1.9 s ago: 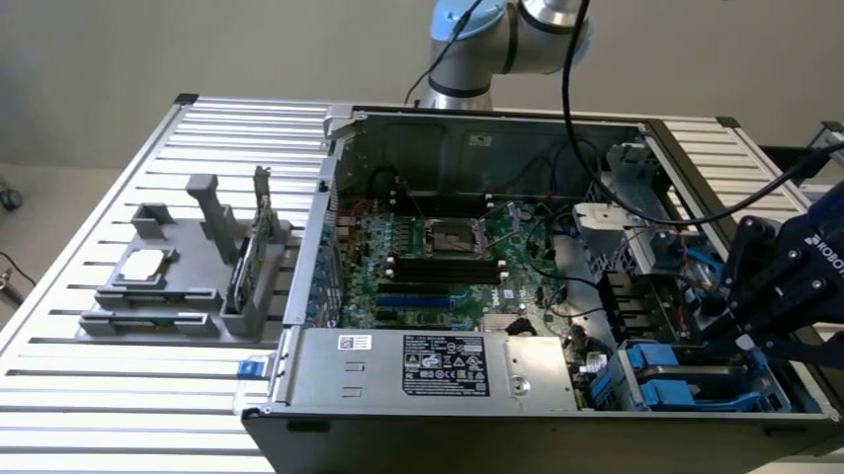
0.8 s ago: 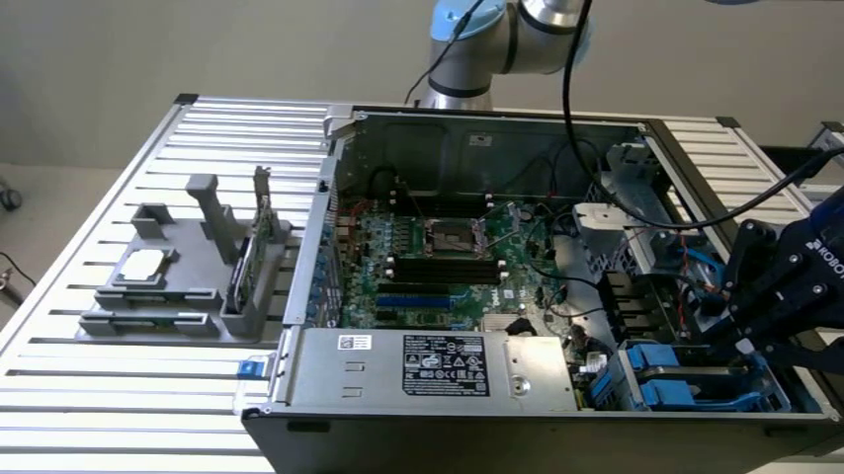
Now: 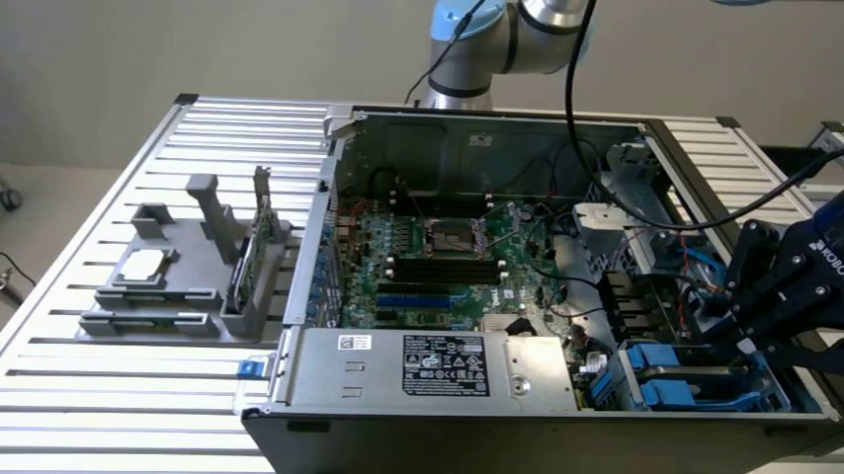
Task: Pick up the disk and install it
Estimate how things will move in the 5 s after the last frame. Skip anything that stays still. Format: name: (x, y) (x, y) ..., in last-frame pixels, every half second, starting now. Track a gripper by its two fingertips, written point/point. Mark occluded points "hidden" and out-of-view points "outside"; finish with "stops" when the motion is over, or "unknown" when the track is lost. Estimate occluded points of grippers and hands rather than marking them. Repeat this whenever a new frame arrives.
gripper: (716, 355)/(712, 347) (717, 359)/(713, 351) (714, 359)/(710, 352) (713, 359)/(710, 352) (720, 361)/(712, 343) (731, 351)/(722, 334) (743, 341)/(733, 323) (730, 336)/(721, 318) (701, 336)/(692, 318) (678, 332)/(670, 314) (674, 331)/(666, 313)

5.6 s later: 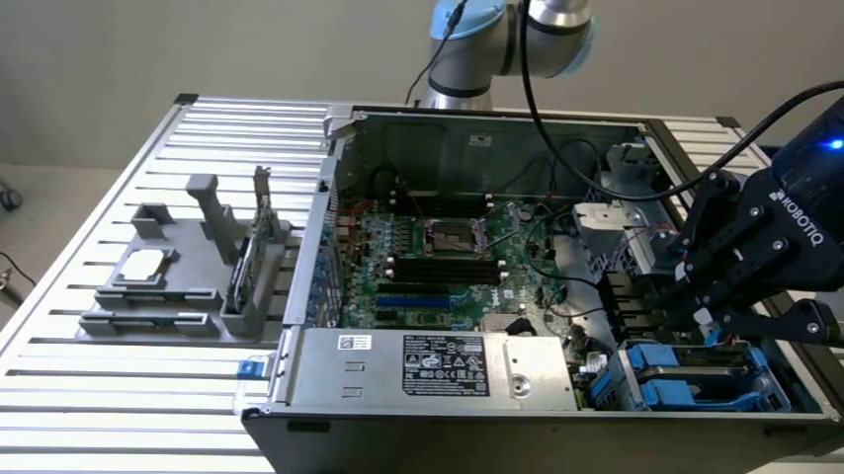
gripper: (674, 331)/(666, 313) (674, 331)/(666, 313) (673, 325)/(665, 307) (682, 315)/(675, 298) (686, 305)/(679, 288) (690, 302)/(682, 285) (693, 303)/(685, 286) (697, 304)/(689, 288) (703, 307)/(694, 291) (707, 310)/(698, 294) (710, 311)/(702, 294)

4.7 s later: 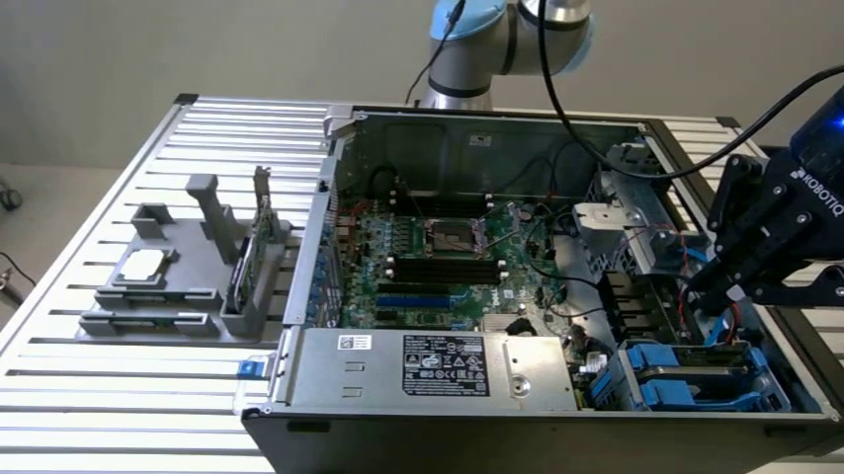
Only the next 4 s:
gripper: (708, 310)/(700, 294) (711, 311)/(703, 295) (713, 314)/(704, 297) (713, 317)/(704, 301) (710, 313)/(706, 306) (708, 313)/(704, 306) (705, 315)/(702, 309) stops

